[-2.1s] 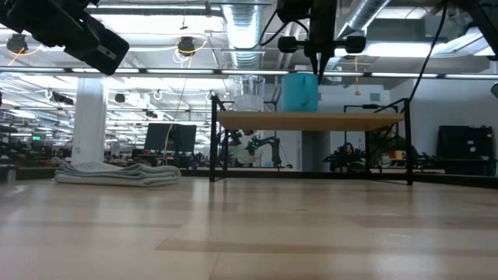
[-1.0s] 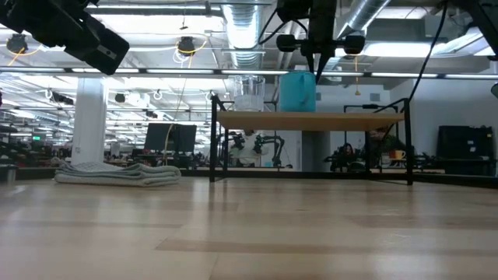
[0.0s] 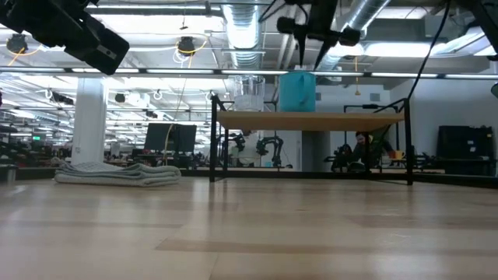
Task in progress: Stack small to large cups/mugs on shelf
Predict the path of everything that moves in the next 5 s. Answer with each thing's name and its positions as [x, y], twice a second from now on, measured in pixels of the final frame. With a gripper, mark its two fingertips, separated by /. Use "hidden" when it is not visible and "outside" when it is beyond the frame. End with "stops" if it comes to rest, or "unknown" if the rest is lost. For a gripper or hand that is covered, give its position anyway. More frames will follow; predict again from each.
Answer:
large green mug: [496, 92] [496, 92] [496, 92] [496, 92] [496, 92] [496, 92] [496, 92] [496, 92] [496, 96] [496, 120] [485, 109]
robot's left gripper: [94, 43]/[79, 34] [96, 42]/[82, 32] [145, 31]/[139, 23] [153, 35]/[149, 26] [154, 36]/[150, 27] [156, 39]/[153, 31] [152, 46]/[149, 38] [151, 50]/[148, 42] stops
robot's right gripper: [301, 67]/[315, 70] [297, 23]/[307, 31] outside outside outside/[459, 12] outside/[481, 50] outside/[476, 74] outside/[473, 84] outside/[483, 106] outside/[485, 117] outside

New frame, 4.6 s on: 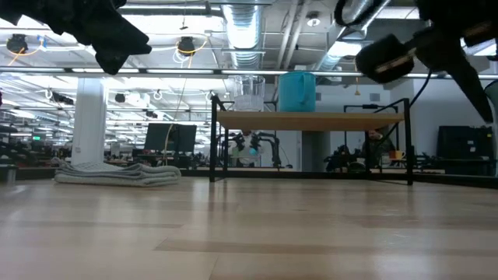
large green mug: [496, 124] [481, 105] [465, 86] [438, 74] [403, 68] [368, 62] [360, 64] [348, 52] [340, 36] [348, 45] [355, 64]
robot's right gripper: outside/[493, 121] outside [436, 102]/[430, 105] [398, 40]/[395, 43] [362, 39]/[362, 41] [355, 51]/[356, 52] [362, 57]/[362, 58] [358, 47]/[358, 47] [350, 22]/[351, 23] [350, 42]/[350, 42] [365, 61]/[366, 61]

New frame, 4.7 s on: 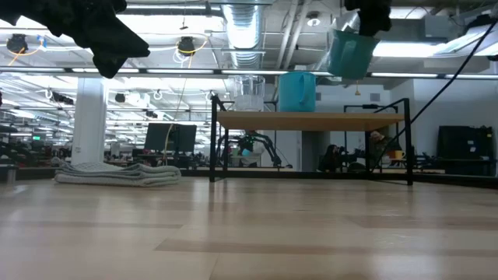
large green mug: [352, 54] [356, 70] [360, 86] [360, 92] [359, 92] [357, 93] [355, 93] [355, 93] [354, 93] [351, 92] [347, 93]
robot's right gripper: [357, 46]/[357, 47] [364, 68]/[365, 69] [362, 81]/[363, 82] [358, 82]/[359, 82] [358, 83]/[358, 83] [356, 85]/[356, 85] [354, 84]/[354, 85] [352, 88]/[352, 89] [353, 92]/[353, 93] [350, 97]/[350, 98] [348, 98]/[348, 99]

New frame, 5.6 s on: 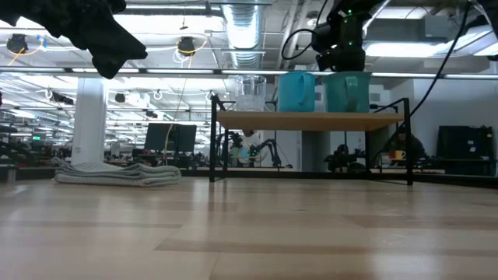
robot's left gripper: [146, 56]/[145, 52] [146, 56]/[145, 52] [146, 56]/[145, 52] [146, 56]/[145, 52] [146, 56]/[145, 52] [146, 56]/[145, 52] [150, 50]/[148, 47] [155, 42]/[154, 38] [154, 20]/[152, 16] [149, 19]/[148, 16] [150, 34]/[149, 31]
robot's right gripper: [348, 100]/[348, 101] [346, 98]/[345, 99] [347, 98]/[346, 99] [344, 97]/[343, 99] [345, 95]/[343, 99] [326, 58]/[326, 61] [314, 12]/[316, 21] outside outside outside [371, 30]/[371, 30]

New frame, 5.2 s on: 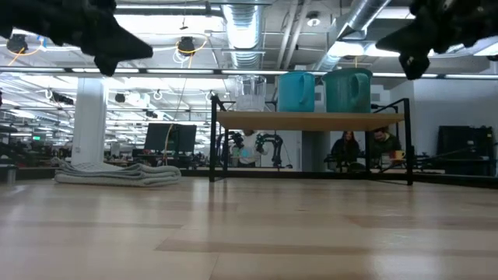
robot's left gripper: [153, 51]/[152, 48] [151, 73]/[151, 71] [148, 94]/[148, 92] [148, 94]/[148, 93] [147, 97]/[148, 95] [147, 81]/[147, 79] [139, 84]/[139, 81] [140, 90]/[140, 88] stops
robot's right gripper: [377, 44]/[377, 44] [386, 67]/[386, 67] [384, 84]/[384, 84] stops

